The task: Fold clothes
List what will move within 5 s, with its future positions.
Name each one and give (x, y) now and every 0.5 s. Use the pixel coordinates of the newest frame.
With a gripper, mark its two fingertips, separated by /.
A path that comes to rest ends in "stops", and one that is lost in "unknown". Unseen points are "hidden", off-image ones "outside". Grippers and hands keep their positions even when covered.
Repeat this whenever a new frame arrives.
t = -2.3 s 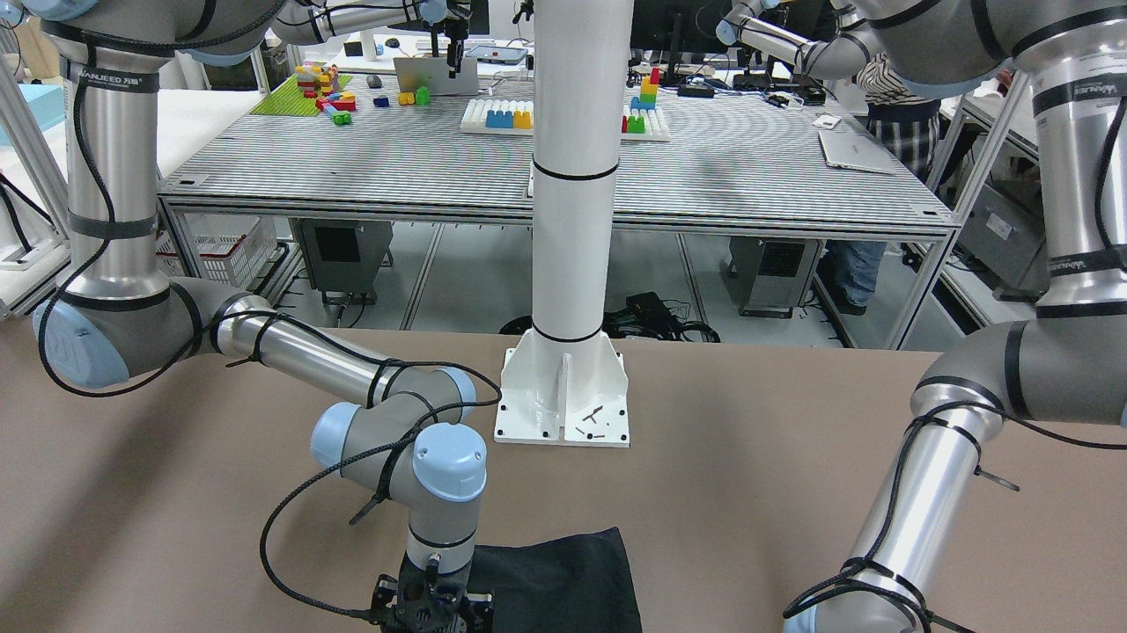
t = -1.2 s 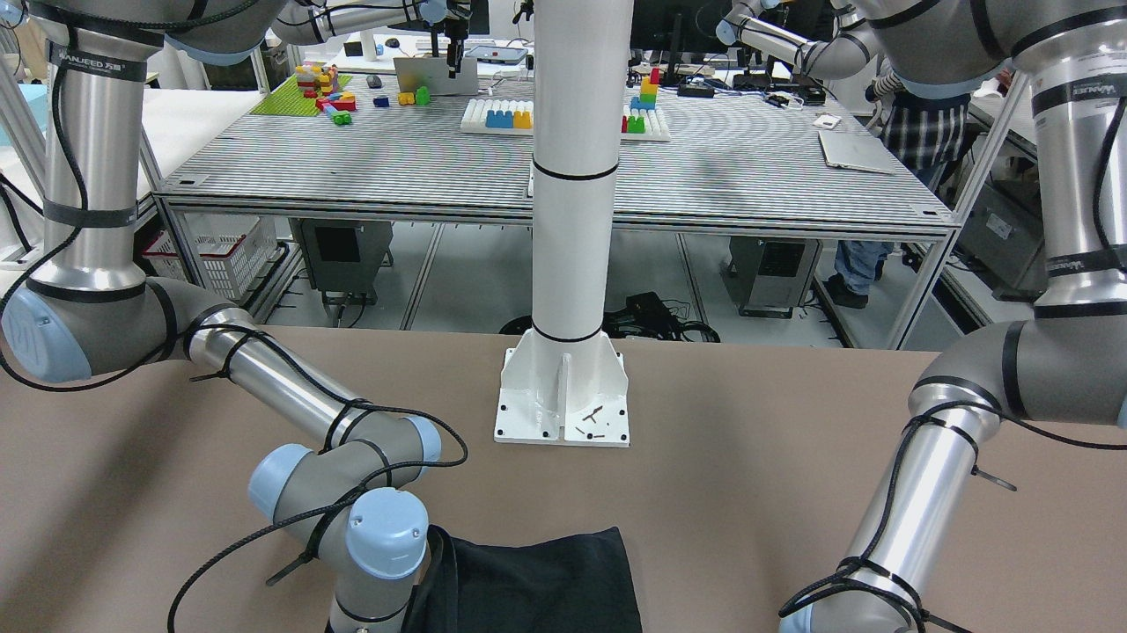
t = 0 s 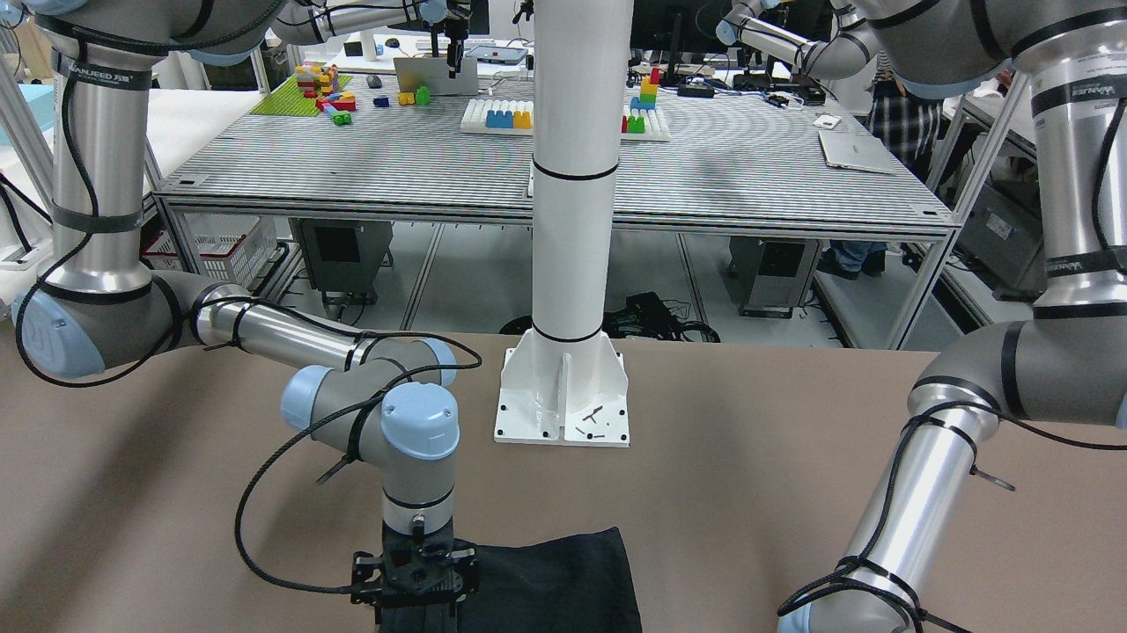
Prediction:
left gripper: (391, 621)/(451, 617) (432, 588)/(477, 576) (442, 581)/(476, 570) (443, 580)/(467, 572) (445, 579)/(458, 574) (423, 574)/(441, 567) (393, 567)/(420, 556) (364, 582)/(407, 572) outside outside outside

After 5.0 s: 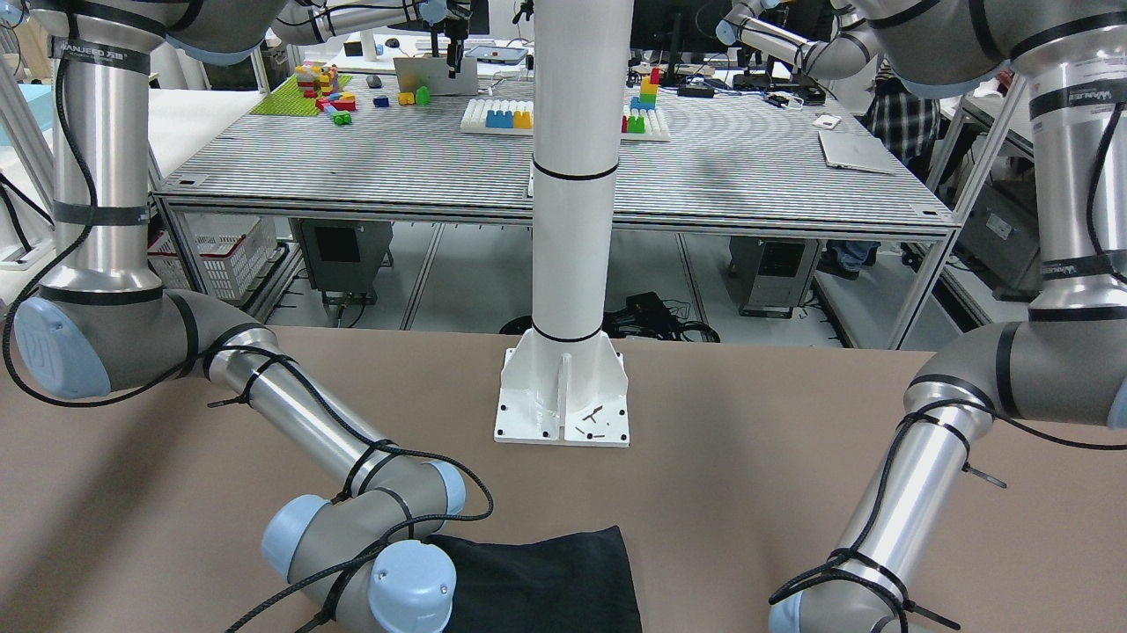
black garment: (512, 587) (512, 587) (512, 587) (512, 587) (512, 587) (518, 587) (542, 586) (557, 586) stops
right gripper: outside outside outside outside outside outside outside outside outside (678, 561)/(724, 570) (668, 547)/(705, 555)

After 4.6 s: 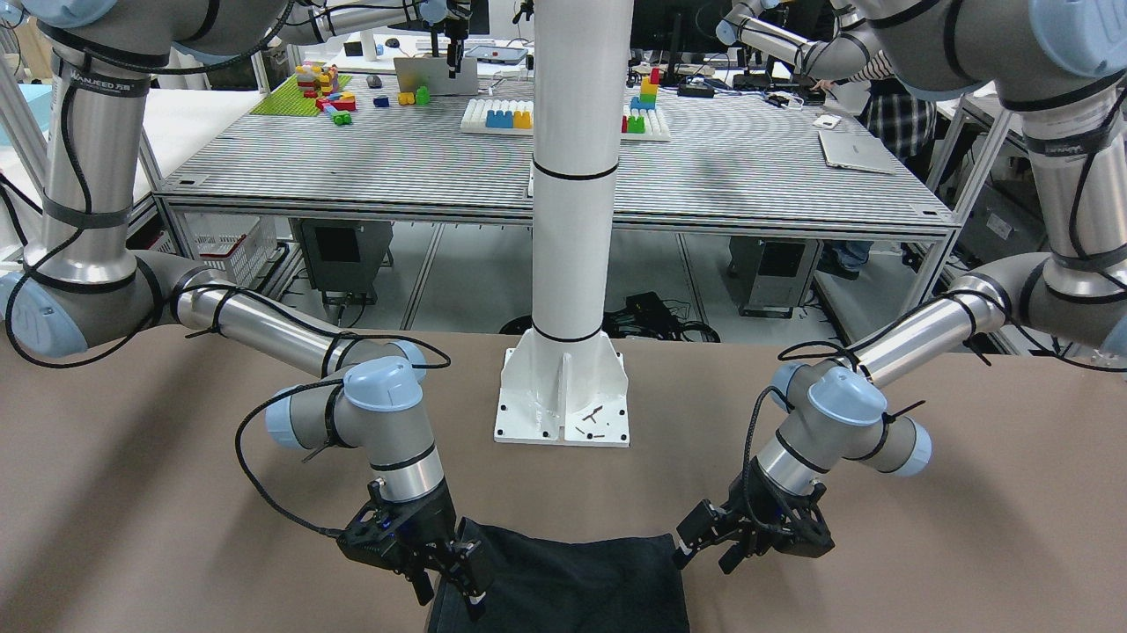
left gripper: (426, 603)/(477, 614) (437, 584)/(481, 590) (443, 572)/(484, 575) (443, 573)/(482, 576) (440, 572)/(480, 576) (437, 568)/(477, 573) (434, 565)/(474, 571) (438, 565)/(475, 572) (458, 573)/(483, 580) (469, 578)/(483, 582) (468, 563)/(475, 564)
right gripper: (678, 561)/(724, 570) (664, 542)/(699, 550) (655, 531)/(682, 538) (654, 537)/(678, 545) (654, 540)/(675, 548) (655, 540)/(671, 548) (656, 540)/(668, 547) (657, 540)/(666, 548) (658, 542)/(667, 549) (659, 543)/(667, 550) (656, 533)/(665, 540)

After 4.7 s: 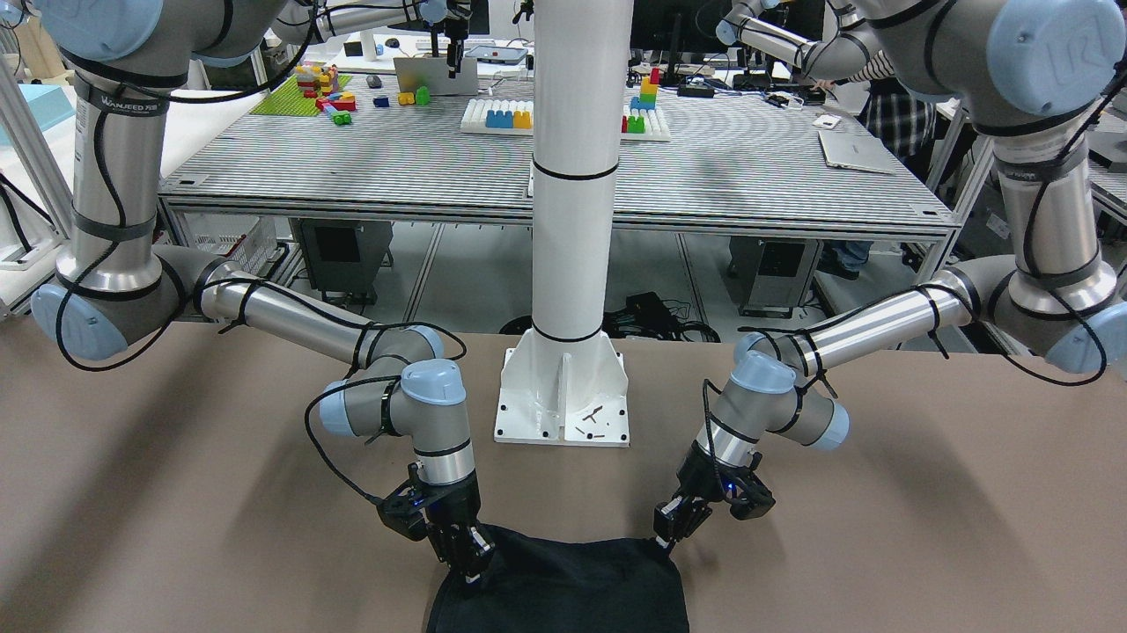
black garment: (557, 586) (549, 573) (542, 561) (531, 560) (515, 577) (488, 594) (457, 610) (426, 626) hidden hidden hidden
left gripper: (470, 578)/(477, 580) (467, 548)/(474, 549) (463, 518)/(470, 517) (451, 510)/(458, 508) (423, 536)/(432, 533) outside outside outside outside outside outside
right gripper: (659, 543)/(667, 550) (654, 524)/(662, 530) (649, 504)/(657, 510) (650, 518)/(658, 524) (661, 584)/(671, 592) outside outside outside outside outside outside

